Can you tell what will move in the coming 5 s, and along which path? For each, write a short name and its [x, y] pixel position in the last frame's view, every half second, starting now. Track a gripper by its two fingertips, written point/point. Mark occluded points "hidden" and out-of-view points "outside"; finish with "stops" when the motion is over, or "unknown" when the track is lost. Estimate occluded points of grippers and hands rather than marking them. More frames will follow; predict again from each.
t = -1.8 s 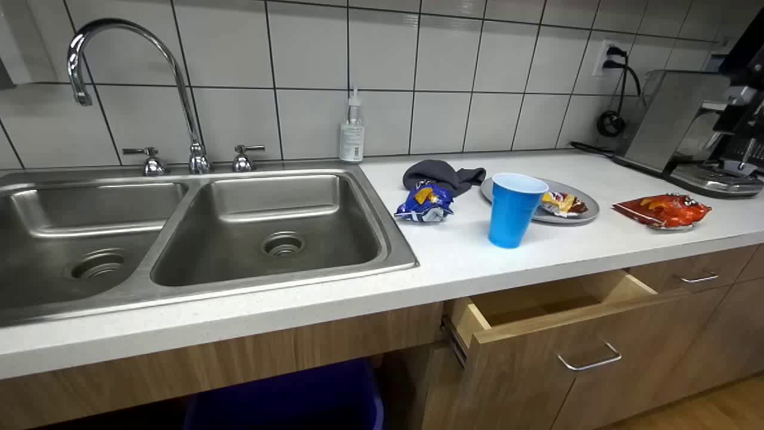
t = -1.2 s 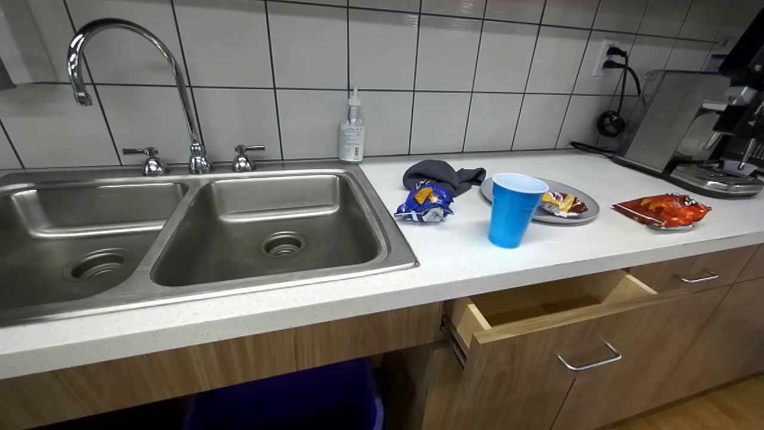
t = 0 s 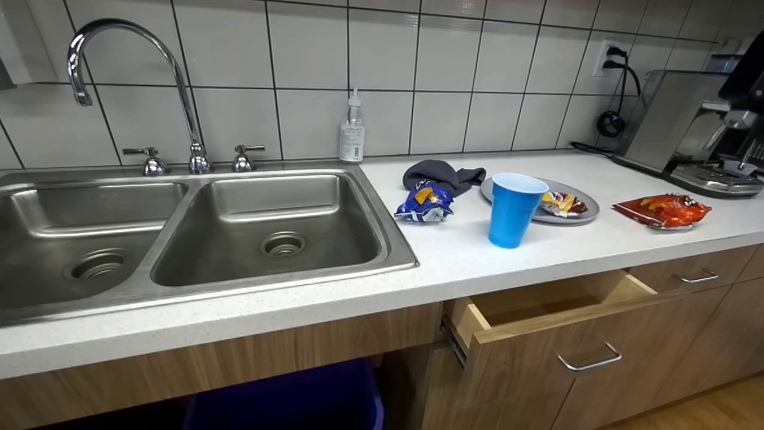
gripper: outside/[732, 157] outside/[723, 213] [727, 243]/[681, 248] [678, 259]/[637, 269] [651, 268]/[616, 284] [651, 270]/[617, 286] [651, 270]/[617, 286] [642, 280]/[608, 296] [614, 285]/[581, 300] [594, 290]/[559, 302] [590, 298]/[555, 310]

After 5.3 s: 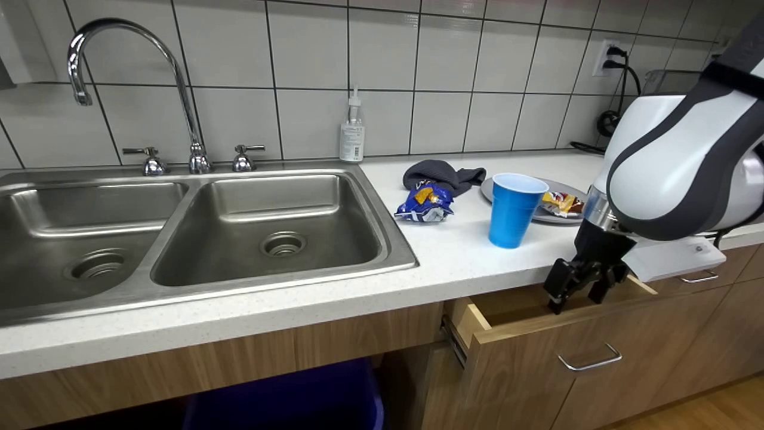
wooden drawer with metal handle: [544, 315] [545, 316] [550, 320] [563, 331] [581, 346] [591, 354] stops
gripper: [590, 300]/[555, 311] [593, 304]/[556, 315] [604, 313]/[564, 323] [623, 329]/[579, 338] [650, 352]/[603, 363] [668, 367]/[619, 379] [666, 365]/[615, 376] [660, 336]/[609, 344] [674, 296]/[620, 298] [692, 262]/[634, 259] [721, 233]/[657, 225]

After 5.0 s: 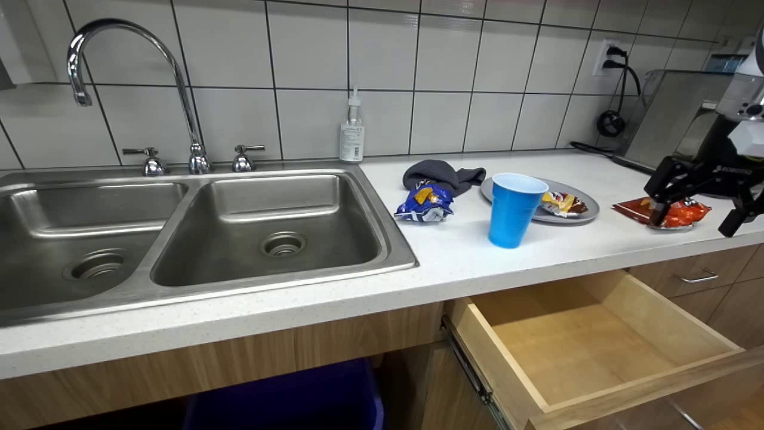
gripper: [721, 233]/[657, 225] [733, 223]/[667, 213] [733, 224]/[667, 214] [740, 205]/[674, 193] [753, 192]/[689, 176] [746, 197]/[686, 180] [732, 201]/[676, 184] [717, 201]/[664, 186] [712, 203]/[660, 189] [702, 206]/[665, 195] [688, 204]/[680, 201]

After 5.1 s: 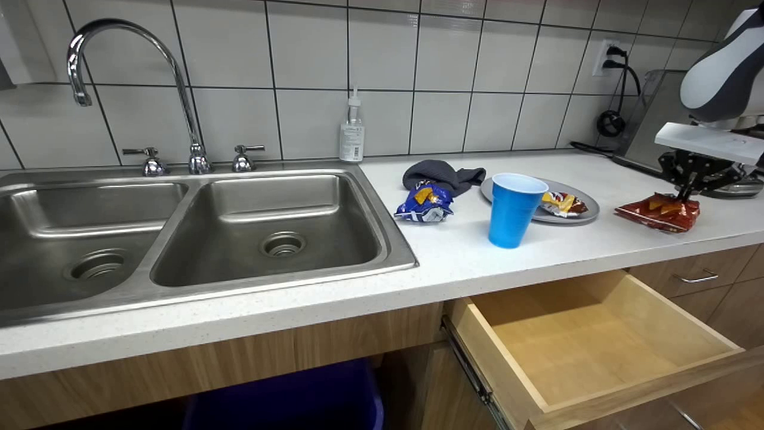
red chip bag: [661, 213] [662, 212] [668, 205] [673, 202] [679, 210] [682, 228] [689, 253] [695, 276] [696, 295] [682, 306] [669, 316]
gripper: [686, 203]/[682, 202] [684, 202]/[684, 202] [684, 188]/[684, 188] [688, 185]/[687, 185] [695, 188]/[694, 188] [686, 204]/[686, 204] [690, 229]/[689, 229] [697, 253]/[697, 253] [687, 265]/[686, 265] [666, 280]/[666, 280] [656, 290]/[655, 290]

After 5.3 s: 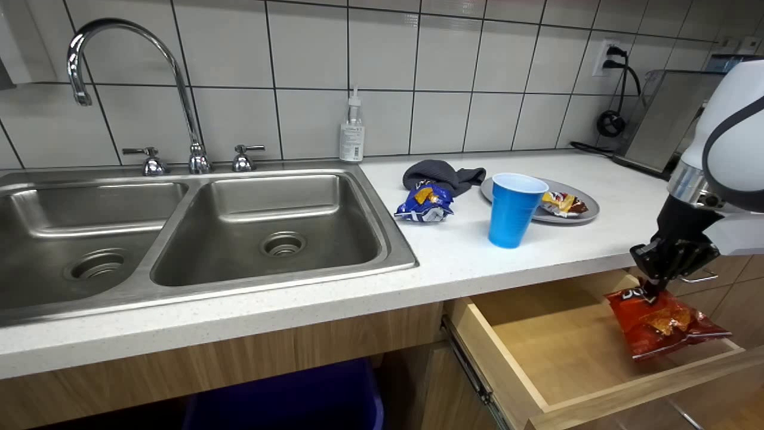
red chip bag: [661, 321] [653, 328] [644, 335] [636, 342] stops
gripper: [651, 293]/[651, 293] [646, 298]/[646, 298] [650, 299]/[640, 301] [662, 283]/[626, 289] [671, 252]/[626, 258] [672, 230]/[625, 234] [671, 232]/[624, 236] [670, 232]/[624, 236] [656, 213]/[612, 217] [636, 200]/[594, 204] [619, 192]/[578, 194]

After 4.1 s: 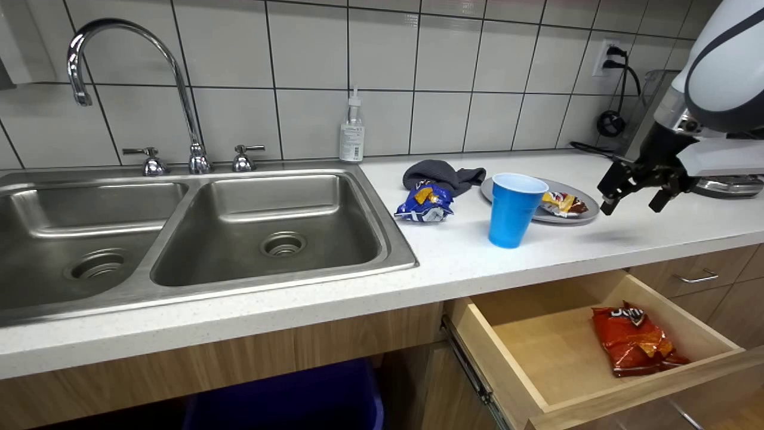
gripper: [651, 209]/[608, 213] [630, 197]/[589, 201] [617, 191]/[576, 192] [605, 191]/[562, 186] [598, 194]/[555, 184] [589, 197]/[548, 183] [582, 196]/[542, 180] [585, 200]/[545, 184] [588, 207]/[548, 191] [576, 205]/[553, 196] [564, 199]/[561, 198]

